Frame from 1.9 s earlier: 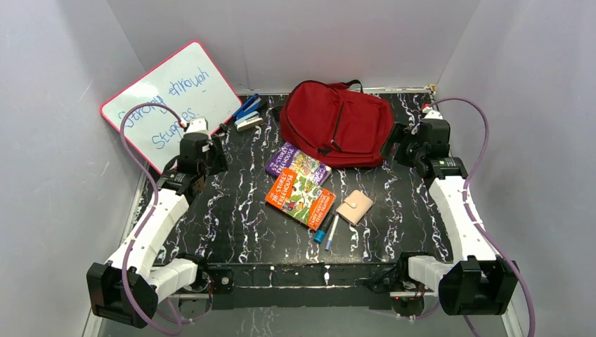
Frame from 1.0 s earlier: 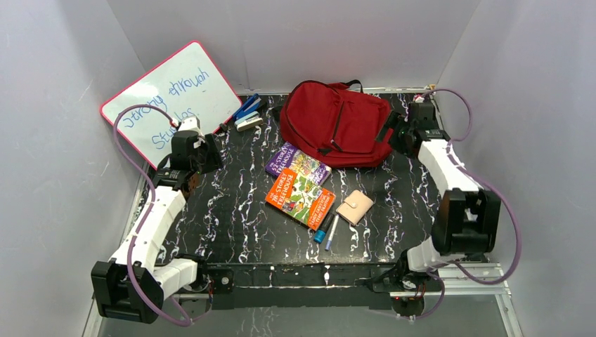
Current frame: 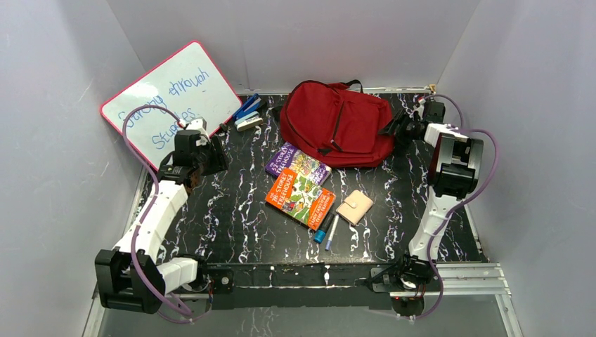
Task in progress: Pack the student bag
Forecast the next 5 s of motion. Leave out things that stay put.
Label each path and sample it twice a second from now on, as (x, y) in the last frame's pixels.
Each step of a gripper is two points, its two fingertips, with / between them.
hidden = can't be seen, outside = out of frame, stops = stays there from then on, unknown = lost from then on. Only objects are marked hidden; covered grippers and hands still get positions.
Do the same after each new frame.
red backpack: (337, 125) (340, 121) (337, 107) (335, 102) (334, 100) (310, 102) (302, 124) (302, 148) (306, 153) (312, 159) (312, 159)
purple book: (298, 166) (298, 166) (298, 166) (306, 167) (333, 181) (340, 185) stops
orange book: (300, 198) (300, 198) (300, 198) (301, 200) (312, 209) (315, 211) (315, 211) (315, 211) (314, 213) stops
beige wallet: (355, 207) (355, 207) (355, 207) (355, 207) (360, 217) stops
black highlighter with blue cap: (324, 228) (324, 228) (324, 228) (324, 228) (328, 241) (330, 245) stops
white and blue pen: (332, 233) (332, 233) (332, 233) (332, 233) (336, 242) (337, 245) (337, 245) (337, 245) (338, 246) stops
small pale blue stapler: (248, 121) (248, 121) (248, 121) (248, 121) (248, 121) (248, 121) hidden hidden (241, 130) stops
left gripper: (227, 168)/(211, 173) (240, 164)/(227, 170) (263, 162)/(258, 174) (286, 156)/(283, 171) (318, 160)/(314, 175) (304, 158)/(295, 172) (285, 158)/(277, 173) (271, 160)/(264, 176) (265, 164)/(257, 177) (258, 171)/(247, 181) (260, 173)/(251, 183)
right gripper: (380, 132)/(394, 142) (386, 119)/(391, 123) (376, 90)/(379, 93) (366, 78)/(369, 82) (362, 75)/(365, 79) (327, 69)/(330, 73) (323, 101)/(326, 104) (331, 138)/(334, 142) (344, 162)/(350, 166) (353, 192)/(364, 198) (354, 189)/(367, 196)

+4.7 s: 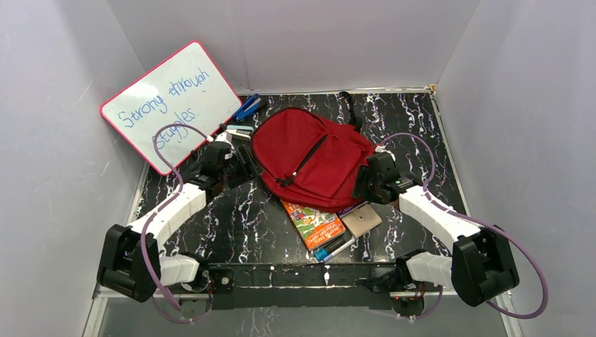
left gripper: (258, 172)/(247, 182) (263, 175)/(254, 184) (269, 172)/(264, 179) (278, 162)/(275, 166) (281, 157)/(280, 160) stops
right gripper: (354, 194)/(366, 200) (354, 186)/(368, 193) (340, 178)/(353, 186) (304, 170)/(314, 182) (288, 166)/(297, 178) (288, 166)/(300, 171) (288, 165)/(300, 169) (288, 165)/(300, 169) (288, 164)/(299, 169) (290, 165)/(294, 168) (315, 174)/(318, 176)

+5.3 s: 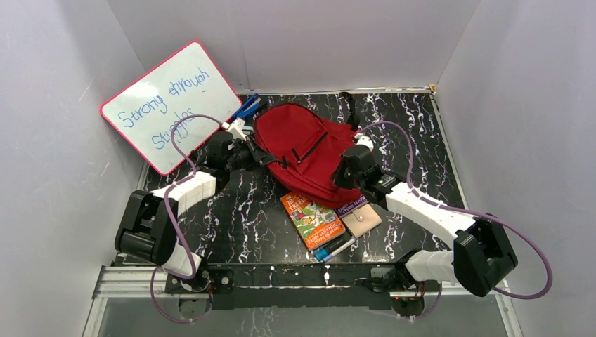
red backpack: (312, 156) (312, 156) (312, 156) (312, 156) (312, 156) (312, 156) (311, 156) (310, 156) (305, 160) (300, 162) (300, 162)
left gripper: (276, 159)/(275, 162) (276, 159)/(275, 162) (276, 159)/(275, 162) (276, 159)/(275, 162) (276, 159)/(275, 162) (275, 159)/(274, 162) (276, 157)/(275, 160) (275, 157)/(274, 160) (263, 168)/(262, 171) (259, 173)/(258, 176) (257, 174)/(256, 176)
right gripper: (333, 180)/(336, 182) (303, 164)/(314, 172) (288, 162)/(299, 170) (278, 164)/(289, 170) (278, 164)/(287, 169) (279, 167)/(283, 169) (284, 166)/(288, 169) (291, 166)/(294, 169) (302, 170)/(312, 174) (312, 172)/(323, 178) (324, 183)/(337, 189)

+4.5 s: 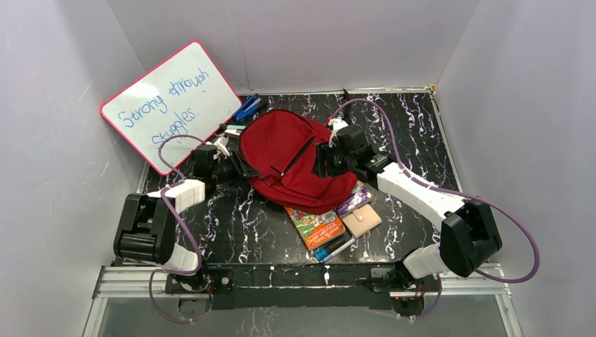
red backpack: (300, 162) (300, 162) (300, 162) (304, 161) (314, 159) (317, 162) stops
left gripper: (259, 173)/(258, 176) (257, 174)/(256, 176) (255, 174)/(254, 177) (260, 174)/(256, 178) (272, 174)/(259, 182) (266, 169)/(253, 179) (293, 183)/(280, 190) (297, 185)/(287, 192) (302, 188)/(292, 194) (295, 191)/(292, 193) (278, 180)/(276, 181)
right gripper: (313, 172)/(324, 178) (325, 183)/(338, 190) (337, 194)/(352, 202) (350, 186)/(354, 189) (367, 165)/(371, 169) (360, 168)/(372, 175) (326, 185)/(340, 189) (325, 194)/(336, 198) stops

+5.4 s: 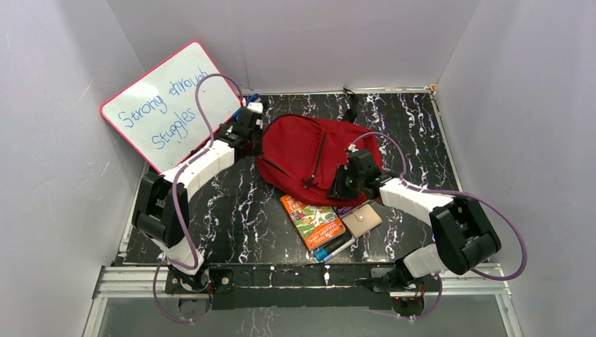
left gripper: (260, 155)/(257, 155) (257, 146)/(254, 147) (260, 142)/(257, 143) stops
right gripper: (328, 195)/(336, 199) (320, 183)/(330, 190) (276, 179)/(283, 194) (274, 170)/(281, 182) (287, 173)/(290, 176) (312, 180)/(315, 183) (287, 172)/(300, 189) (262, 170)/(272, 189) (260, 169)/(270, 189) (258, 168)/(267, 184) (269, 180)/(273, 185)

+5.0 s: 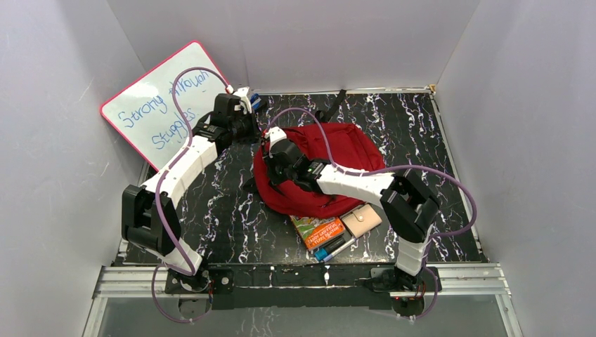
red backpack: (319, 169) (315, 170) (316, 170) (308, 173) (308, 172) (304, 169) (294, 163) (296, 177) (302, 183) stops
left gripper: (258, 141)/(255, 142) (255, 129)/(252, 129) (258, 133)/(255, 134) (250, 137)/(248, 138) (249, 137)/(246, 138) (246, 133)/(243, 134) (238, 122)/(236, 124) (239, 140)/(237, 142) (247, 155)/(246, 157) (249, 160)/(247, 162) (250, 165)/(248, 167)
right gripper: (269, 181)/(273, 185) (280, 173)/(283, 176) (303, 179)/(306, 181) (289, 173)/(305, 192) (255, 160)/(265, 179) (249, 160)/(257, 175) (253, 150)/(256, 153) (263, 171)/(265, 174) (277, 191)/(280, 193) (281, 192)/(284, 195) (290, 191)/(293, 193)

